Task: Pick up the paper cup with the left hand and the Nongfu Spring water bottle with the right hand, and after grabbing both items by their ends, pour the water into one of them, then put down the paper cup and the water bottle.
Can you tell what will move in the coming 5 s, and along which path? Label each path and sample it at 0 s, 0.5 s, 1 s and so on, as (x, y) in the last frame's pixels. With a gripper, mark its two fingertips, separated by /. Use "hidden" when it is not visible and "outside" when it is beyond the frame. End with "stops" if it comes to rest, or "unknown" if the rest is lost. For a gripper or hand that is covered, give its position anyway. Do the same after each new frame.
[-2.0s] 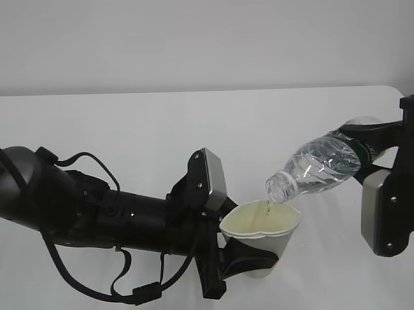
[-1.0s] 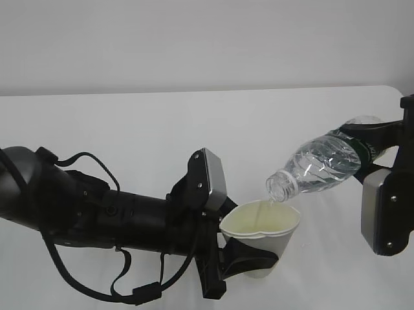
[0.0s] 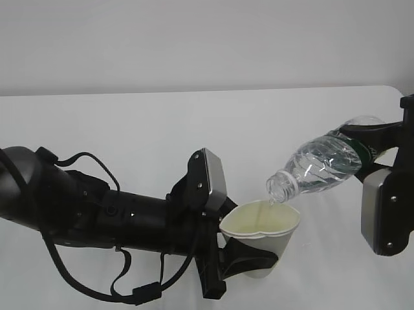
clear water bottle with green label: (331, 159) (331, 160) (331, 160) (331, 159) (330, 158) (330, 157) (329, 156) (329, 156) (329, 156) (330, 153) (332, 146)
robot's right gripper: (344, 155)/(345, 129) (344, 155)/(345, 129) (344, 154)/(344, 129) (344, 153)/(344, 128) (344, 151)/(344, 126) (344, 150)/(344, 125) (344, 150)/(344, 125) (344, 150)/(344, 124) (344, 150)/(344, 124) (344, 148)/(344, 123) (347, 144)/(350, 118)

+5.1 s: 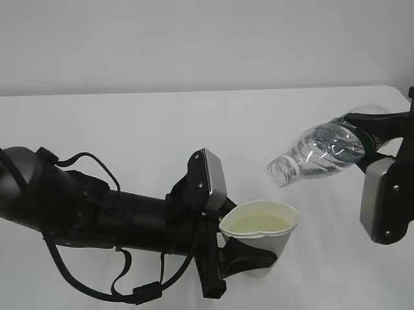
white paper cup: (259, 236) (259, 234) (258, 228) (257, 222) (258, 218) (259, 216) (259, 214) (259, 212) stops
clear water bottle with green label: (332, 145) (332, 136) (331, 121) (346, 91) (360, 62) (367, 52) (364, 66) (356, 90) (347, 111) (328, 115) (316, 122)
robot's left gripper: (266, 234)/(275, 261) (266, 232)/(275, 258) (265, 226)/(275, 251) (263, 219)/(274, 243) (265, 217)/(276, 240) (268, 213)/(279, 237) (268, 212)/(279, 236) (267, 209)/(278, 234) stops
robot's right gripper: (347, 144)/(350, 118) (343, 141)/(350, 114) (339, 136)/(353, 109) (335, 122)/(356, 100) (335, 93)/(360, 77) (342, 80)/(368, 69) (332, 97)/(354, 91) (333, 122)/(355, 119) (329, 136)/(350, 132) (313, 139)/(332, 135) (301, 145)/(320, 142)

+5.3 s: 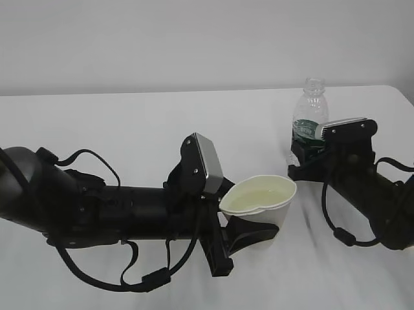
white paper cup: (258, 211) (258, 211) (258, 211) (258, 208) (253, 196) (247, 183) (214, 176) (177, 168) (143, 164) (110, 160) (78, 157)
robot's left gripper: (266, 207)/(277, 231) (266, 208)/(277, 232) (266, 208)/(277, 232) (266, 207)/(277, 232) (260, 194)/(273, 215) (253, 182)/(268, 199) (242, 175)/(258, 190) (194, 164)/(209, 174) (133, 173)/(150, 181) (105, 161)/(125, 165) (79, 159)/(101, 160)
robot's right gripper: (297, 147)/(314, 143) (293, 144)/(310, 141) (289, 144)/(312, 139) (288, 149)/(316, 143) (307, 154)/(337, 147) (324, 176)/(356, 168) (340, 171)/(376, 162) (336, 170)/(371, 160) (332, 171)/(366, 160) stops

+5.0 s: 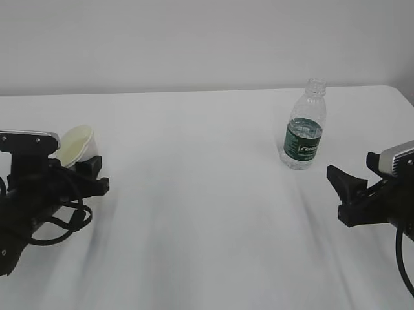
white paper cup: (80, 157) (64, 160) (60, 159) (73, 160) stops
robot's left gripper: (81, 159)/(103, 160) (64, 162)/(86, 161) (58, 162)/(80, 162) (71, 164)/(92, 164) (72, 164)/(94, 164) (68, 164)/(100, 165) (59, 167)/(93, 168) (44, 179)/(80, 181) (31, 191)/(66, 193) (22, 158)/(59, 159) (5, 116)/(43, 117)
robot's right gripper: (330, 172)/(365, 161) (330, 172)/(365, 161) (330, 172)/(365, 161) (330, 172)/(365, 161) (330, 172)/(365, 161) (330, 172)/(365, 161) (330, 172)/(365, 161) (332, 177)/(367, 167) (341, 175)/(377, 167) (348, 147)/(385, 138) (350, 96)/(388, 88)

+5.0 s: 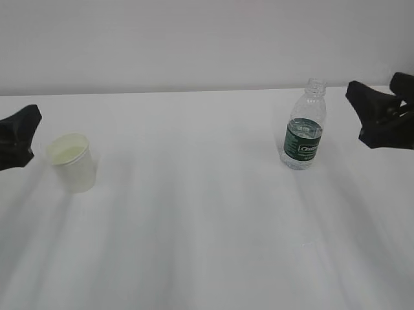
robot's left gripper: (2, 111)/(40, 112) outside/(21, 85) outside outside outside outside outside stops
robot's right gripper: (351, 93)/(389, 85) (395, 61)/outside outside outside outside outside stops

